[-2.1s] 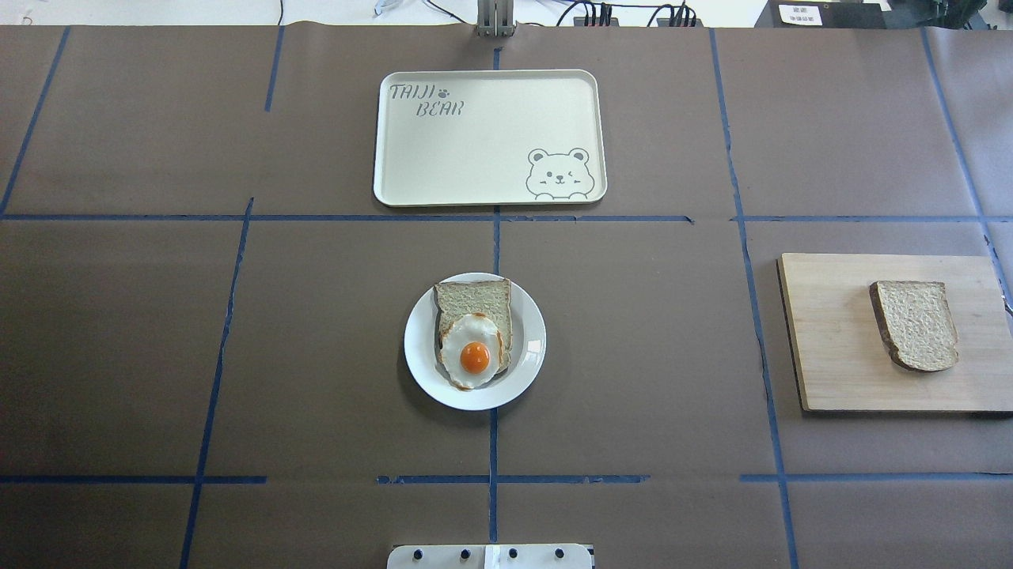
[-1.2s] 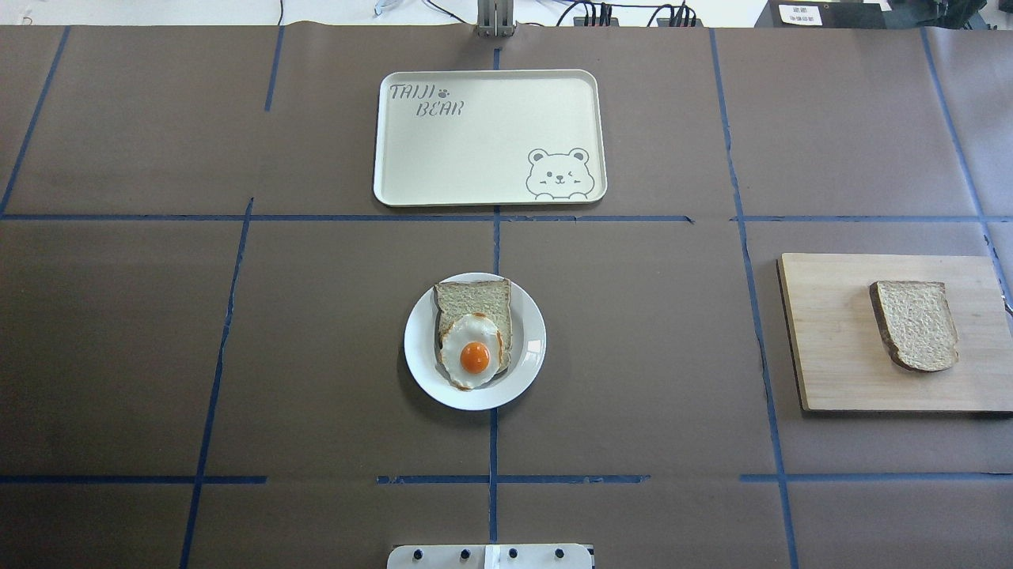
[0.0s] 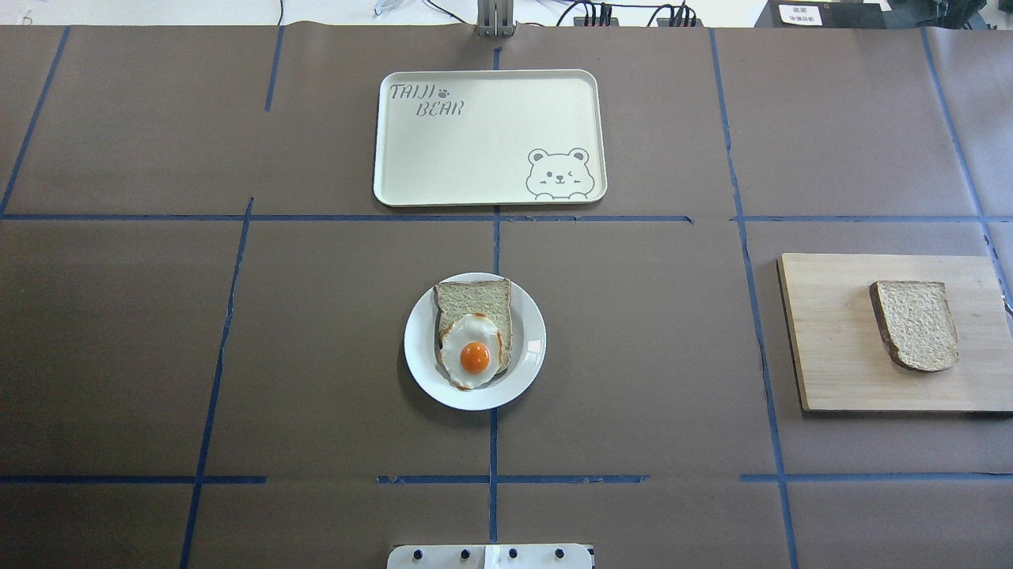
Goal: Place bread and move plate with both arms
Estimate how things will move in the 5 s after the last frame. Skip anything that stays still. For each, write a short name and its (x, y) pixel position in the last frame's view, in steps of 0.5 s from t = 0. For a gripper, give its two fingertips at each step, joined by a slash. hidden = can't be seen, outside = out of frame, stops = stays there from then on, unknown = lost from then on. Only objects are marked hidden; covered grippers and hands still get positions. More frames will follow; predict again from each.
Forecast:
robot's right gripper: outside outside outside (975, 298)/outside (938, 311)/(991, 317) (920, 310)/(972, 315) (925, 319)/(976, 324) (929, 323)/(976, 327) (938, 327)/(957, 329) (943, 328)/(948, 328) (944, 325)/(948, 326)

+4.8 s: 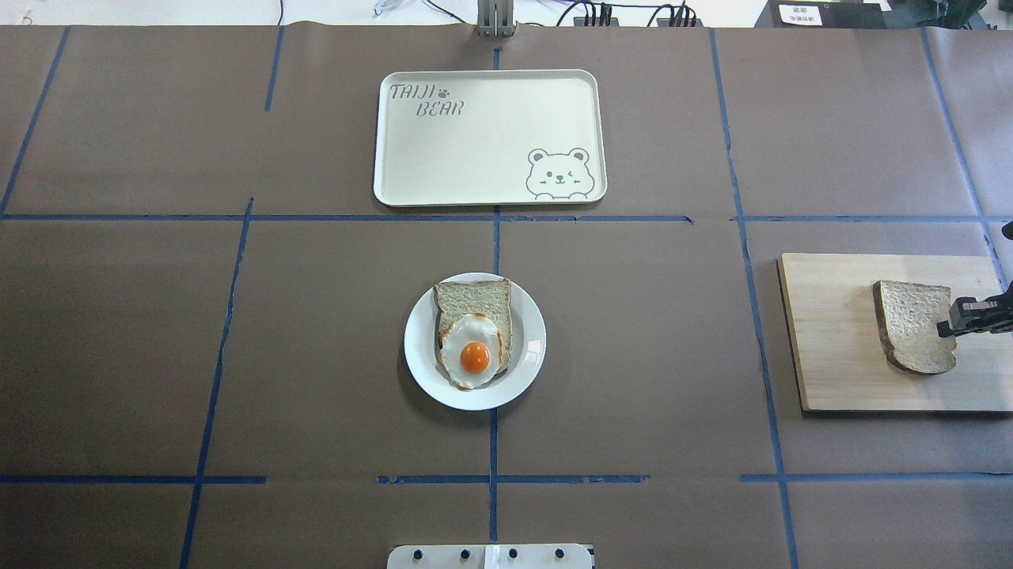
plain bread slice: (916, 327) (911, 299) (849, 215) (736, 164) (591, 226) (523, 279) (480, 322) (480, 328) (480, 333) stops
robot's right gripper: (942, 329)/(946, 330) (950, 294)/(953, 295) (896, 212)/(897, 213) (777, 159)/(778, 160) (621, 222)/(623, 223) (539, 297)/(541, 298) (508, 324)/(509, 324) (507, 332)/(509, 332) (503, 332)/(521, 332) (507, 299)/(556, 304) (570, 246)/(627, 251)

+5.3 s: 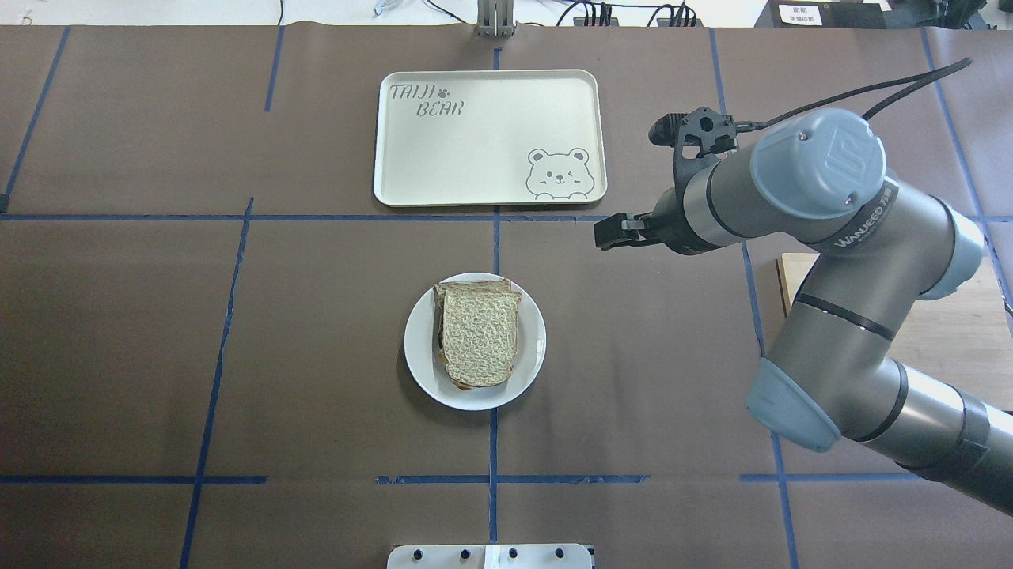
plain bread slice: (480, 337) (480, 337) (480, 337) (480, 337) (480, 337) (480, 337) (480, 337) (480, 337) (484, 335) (491, 331) (500, 317)
white round plate: (475, 341) (475, 341) (475, 341) (475, 341) (475, 341) (475, 341) (475, 341) (475, 341) (479, 340) (487, 337) (491, 325)
bread slice with fried egg: (473, 332) (473, 332) (473, 332) (473, 332) (473, 332) (473, 332) (473, 332) (473, 332) (477, 330) (483, 328) (488, 315)
robot's left gripper: outside/(14, 207) (115, 218)/(162, 202) (240, 258)/(281, 235) (346, 312)/(377, 292) (396, 328)/(422, 311) (399, 336)/(423, 320) (408, 349)/(432, 334) (418, 354)/(438, 341) (427, 359)/(447, 347) (439, 354)/(446, 350) (448, 339)/(450, 338)
robot's right gripper: (608, 242)/(671, 239) (697, 235)/(760, 224) (797, 235)/(859, 219) (851, 234)/(911, 220) (860, 234)/(920, 220) (861, 233)/(922, 219) (862, 231)/(923, 217) (865, 229)/(926, 215) stops

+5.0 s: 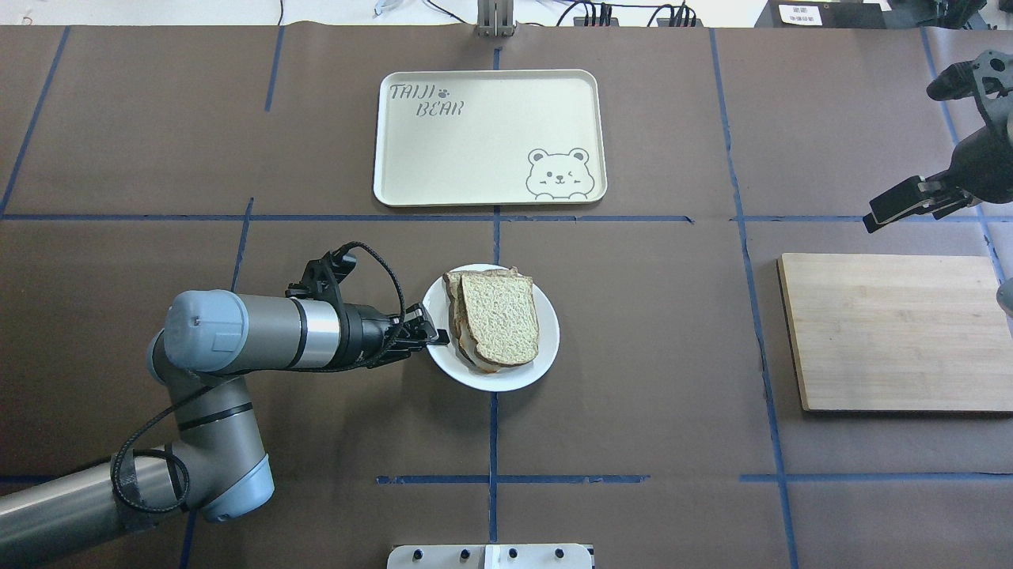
plain bread slice: (500, 319) (504, 254) (492, 165) (479, 112) stops
white round plate: (491, 327) (498, 269) (490, 182) (478, 128) stops
bread slice with fried egg: (488, 318) (492, 258) (481, 172) (469, 119) stops
robot's left gripper: (447, 340)/(449, 339) (458, 293)/(460, 290) (463, 213)/(464, 210) (455, 157)/(456, 154) (461, 153)/(462, 150) (448, 166)/(458, 143) (359, 163)/(395, 119) (217, 152)/(270, 125) (60, 144)/(122, 134) outside outside
robot's right gripper: (869, 225)/(931, 213) (882, 216)/(945, 206) (903, 213)/(967, 203) (979, 228)/outside outside outside outside outside outside outside outside

